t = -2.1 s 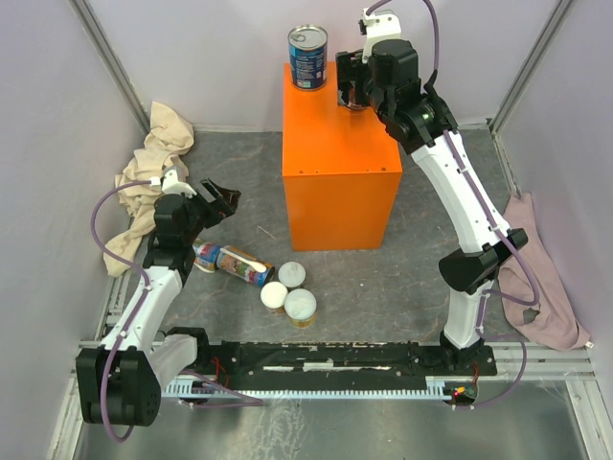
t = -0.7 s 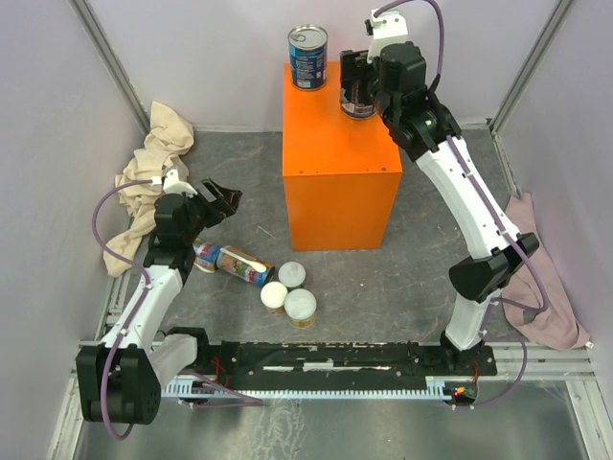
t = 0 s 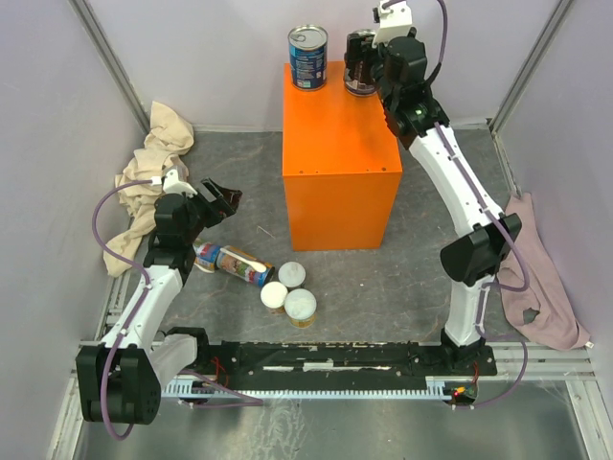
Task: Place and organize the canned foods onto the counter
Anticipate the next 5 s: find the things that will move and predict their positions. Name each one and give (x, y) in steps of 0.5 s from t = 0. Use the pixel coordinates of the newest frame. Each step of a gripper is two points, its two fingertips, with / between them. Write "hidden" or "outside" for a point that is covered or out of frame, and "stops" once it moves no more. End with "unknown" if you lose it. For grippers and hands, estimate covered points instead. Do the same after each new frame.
robot's left gripper: (218, 202)/(240, 192) (219, 202)/(240, 191) (219, 202)/(240, 191) (219, 202)/(240, 191) (218, 202)/(240, 191) (215, 203)/(237, 192) (194, 208)/(216, 192) (177, 210)/(197, 190) stops
robot's right gripper: (347, 55)/(382, 50) (343, 48)/(378, 43) (339, 55)/(375, 49) (341, 66)/(377, 60) (346, 74)/(384, 67) (328, 137)/(366, 121) (255, 269)/(280, 236) (236, 273)/(258, 244) (244, 275)/(264, 248) (251, 287)/(268, 261) (240, 281)/(256, 255)

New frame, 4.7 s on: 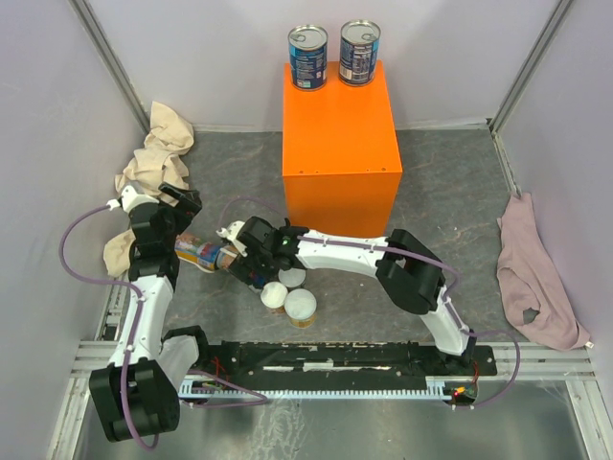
tall colorful can with white spoon: (245, 265) (245, 265) (245, 265) (245, 265) (245, 265) (249, 264) (244, 259) (239, 250) (224, 221) (228, 177) (271, 124)
robot's left gripper: (177, 212)/(196, 191) (177, 213)/(195, 192) (175, 214)/(193, 193) (168, 225)/(185, 201) (157, 243)/(169, 214) stops
robot's right gripper: (252, 288)/(269, 263) (234, 277)/(251, 251) (227, 274)/(243, 249) (230, 274)/(244, 254) (231, 275)/(244, 257) (237, 275)/(249, 257) (231, 266)/(244, 246) (229, 260)/(242, 239) (211, 232)/(225, 208) (211, 185)/(228, 156) (257, 124)/(280, 100)

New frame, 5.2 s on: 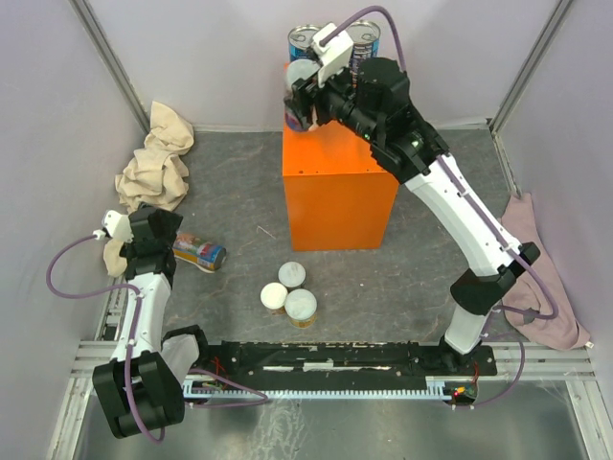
tall colorful can with white spoon: (302, 96) (340, 72) (349, 73) (357, 76) (363, 79) stops
robot's right gripper: (286, 97)/(311, 77) (325, 70)/(352, 55) (335, 70)/(363, 57) (344, 71)/(373, 61) (351, 73)/(381, 65) (353, 73)/(383, 66) (350, 74)/(379, 67) (344, 68)/(380, 61) (349, 64)/(387, 57) (354, 60)/(393, 52) (274, 132)/(306, 105)

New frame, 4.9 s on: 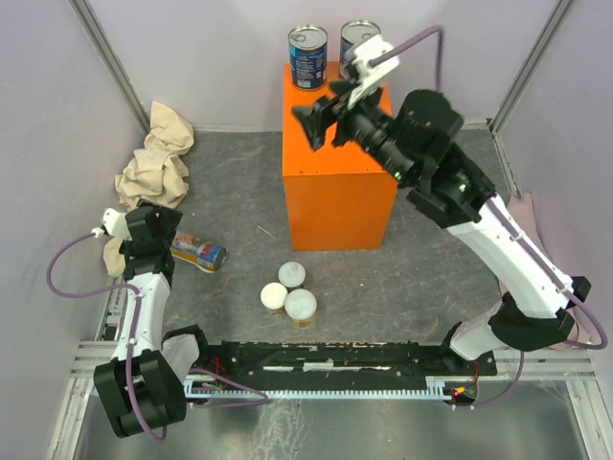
tall yellow and blue can with white spoon: (196, 251) (196, 251) (196, 251) (196, 251) (196, 251) (196, 251) (196, 251) (200, 253) (218, 262) (229, 266) (236, 268)
robot's left gripper: (158, 239)/(170, 210) (153, 241)/(165, 212) (150, 246)/(161, 216) (145, 250)/(156, 220) (142, 251)/(153, 220) (137, 251)/(147, 220) stops
robot's right gripper: (294, 106)/(328, 82) (224, 226)/(243, 194) (214, 265)/(229, 234) (206, 264)/(221, 235) (203, 260)/(217, 233) (203, 260)/(217, 234) (205, 271)/(218, 247) (213, 274)/(223, 254) (234, 284)/(246, 263) (247, 291)/(262, 264) (228, 277)/(244, 249)

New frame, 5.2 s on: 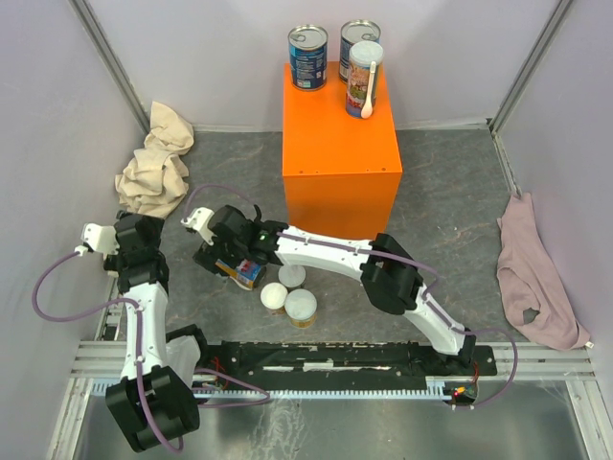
tall yellow and blue can with white spoon: (238, 269) (238, 269) (237, 271) (236, 272) (234, 263) (229, 243) (225, 219) (239, 171) (273, 117) (287, 106) (302, 95)
robot's right gripper: (215, 271)/(231, 243) (221, 273)/(237, 248) (220, 277)/(232, 258) (220, 278)/(231, 260) (214, 264)/(226, 245) (213, 258)/(226, 238) (205, 224)/(219, 198) (217, 173)/(235, 147) (255, 108)/(278, 87) (287, 70)/(313, 55) (292, 73)/(316, 61)

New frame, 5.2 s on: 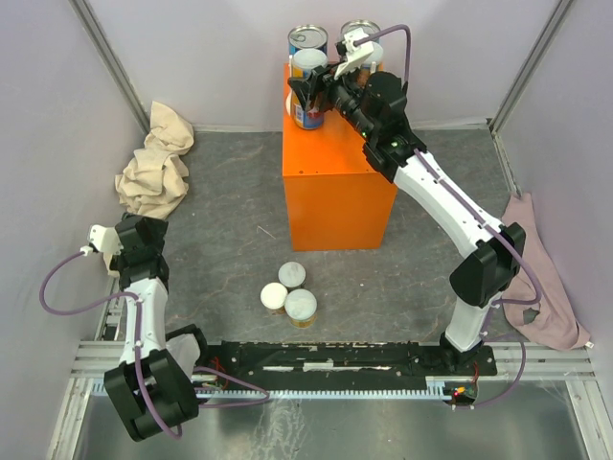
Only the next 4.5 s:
robot's right gripper: (291, 79)/(315, 67) (291, 79)/(316, 66) (291, 78)/(316, 65) (292, 76)/(318, 63) (293, 76)/(319, 63) (289, 85)/(323, 68) (285, 98)/(319, 82) (290, 100)/(326, 83) (295, 121)/(331, 101) (294, 174)/(328, 149)

